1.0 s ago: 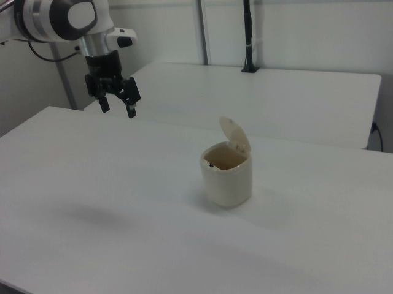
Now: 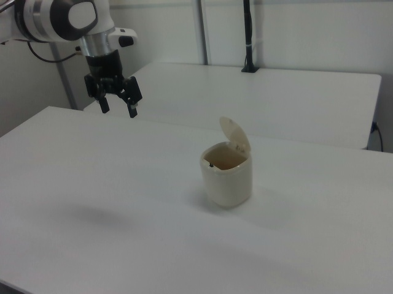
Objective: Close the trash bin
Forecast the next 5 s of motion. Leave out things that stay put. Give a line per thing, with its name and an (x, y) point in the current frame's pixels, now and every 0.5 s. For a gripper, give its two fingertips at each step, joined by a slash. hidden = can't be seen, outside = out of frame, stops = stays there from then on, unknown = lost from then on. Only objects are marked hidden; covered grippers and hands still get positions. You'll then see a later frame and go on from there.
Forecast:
cream trash bin lid: (235, 134) (235, 134) (235, 134) (235, 134) (235, 134) (235, 134) (232, 141) (229, 149) (225, 156) stops
gripper: (134, 116)/(108, 112) (129, 119)/(116, 117) (123, 119)/(123, 119) (127, 121)/(126, 121) (178, 114)/(178, 114) (227, 100)/(226, 100) (243, 109)/(243, 109) (230, 132)/(230, 132) (217, 158)/(217, 158) (211, 158)/(211, 158) (162, 130)/(162, 130)

